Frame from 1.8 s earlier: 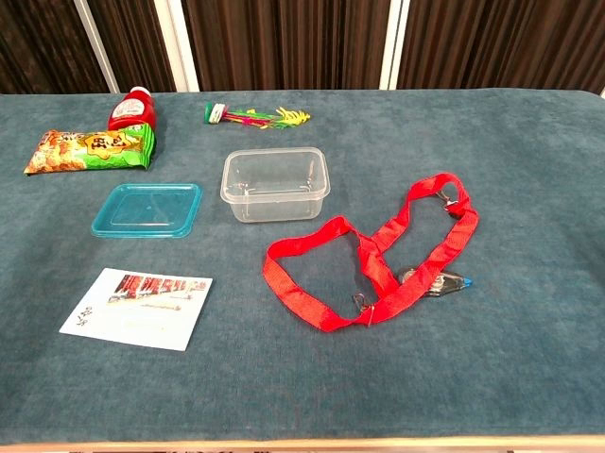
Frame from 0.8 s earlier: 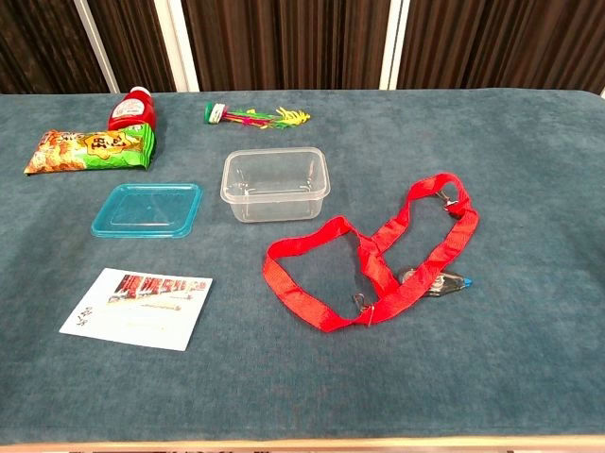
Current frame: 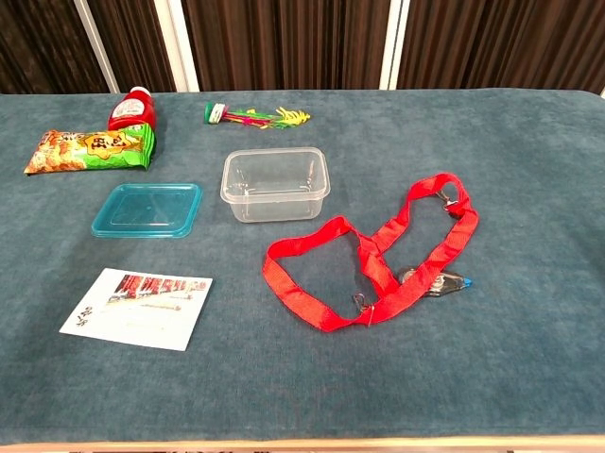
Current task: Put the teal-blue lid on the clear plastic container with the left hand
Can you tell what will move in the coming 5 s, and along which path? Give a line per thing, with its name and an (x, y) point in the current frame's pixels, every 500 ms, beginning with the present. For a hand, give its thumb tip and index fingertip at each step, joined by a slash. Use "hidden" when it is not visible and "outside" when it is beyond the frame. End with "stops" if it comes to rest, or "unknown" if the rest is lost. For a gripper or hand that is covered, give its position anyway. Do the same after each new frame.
five-fingered robot hand: outside (88, 214)/(135, 134) (96, 226)/(145, 148) (114, 235)/(163, 162) (126, 238)/(173, 167) (130, 240)/(177, 170) (133, 241)/(179, 171) (135, 242)/(178, 171) (136, 242)/(179, 171) (132, 239)/(175, 168) (127, 232)/(172, 160)

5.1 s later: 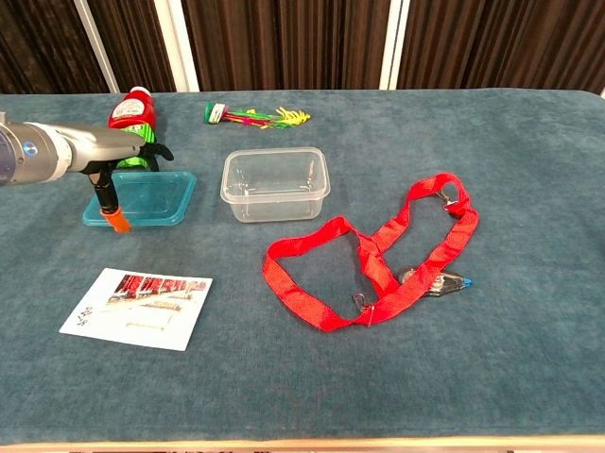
teal-blue plastic lid: (141, 198) (147, 167) (181, 120) (237, 141) (258, 146) (268, 151) (273, 159) (274, 163) (270, 165) stops
five-fingered robot hand: (127, 230)/(171, 159) (132, 199)/(178, 125) (169, 152)/(209, 76) (231, 170)/(260, 101) (252, 176)/(277, 107) (264, 181)/(286, 110) (269, 189)/(290, 118) (269, 193)/(292, 123) (267, 196)/(288, 126) stops

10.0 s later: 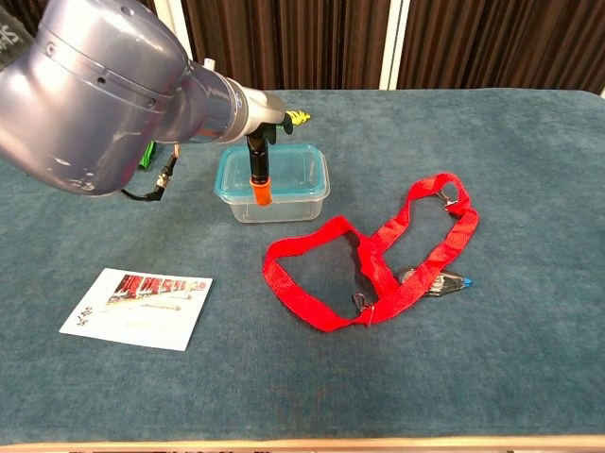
five-fingered robot hand: (264, 204)/(289, 132) (262, 202)/(285, 129) (263, 191)/(292, 123) (273, 144)/(308, 100) (282, 121)/(288, 128) (291, 131)/(292, 142) (291, 136)/(292, 147) (289, 139)/(290, 150) (289, 129)/(291, 142) (262, 123)/(264, 136) (252, 147)/(253, 160)

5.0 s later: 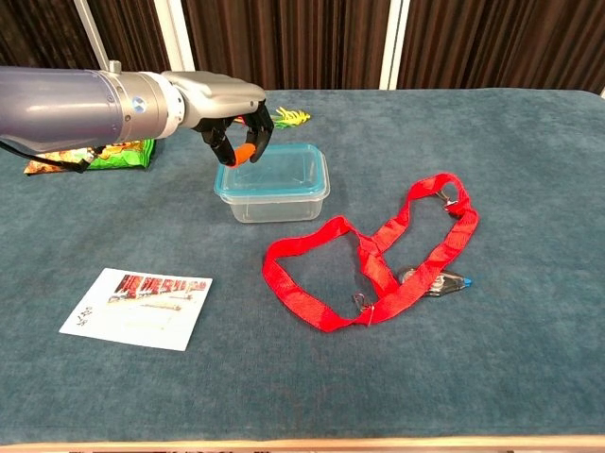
five-fingered robot hand: (252, 147)/(253, 160) (251, 160)/(251, 175) (249, 168)/(250, 181) (248, 171)/(250, 186) (250, 174)/(251, 188) (251, 176)/(252, 190) (253, 177)/(253, 191) (254, 177)/(254, 191) (258, 178)/(258, 192) (263, 177)/(263, 193) (268, 177)/(268, 193)

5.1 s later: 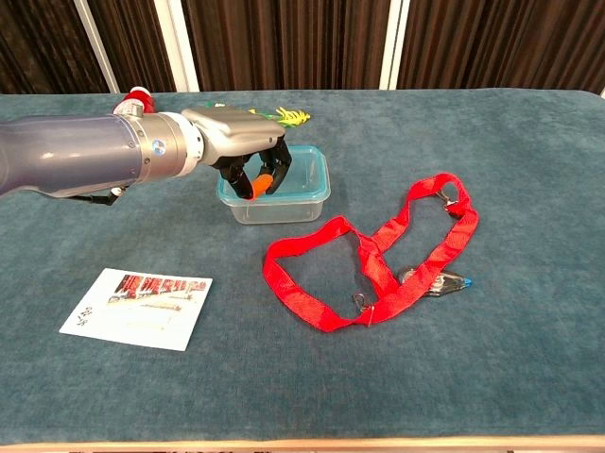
five-fingered robot hand: (269, 177)/(269, 193) (274, 176)/(274, 191) (271, 171)/(269, 189) (270, 167)/(267, 186) (274, 168)/(271, 188) (276, 170)/(272, 191) (275, 171)/(272, 192) (284, 151)/(280, 173) (309, 133)/(305, 156) (317, 145)/(313, 167) (319, 152)/(315, 173)

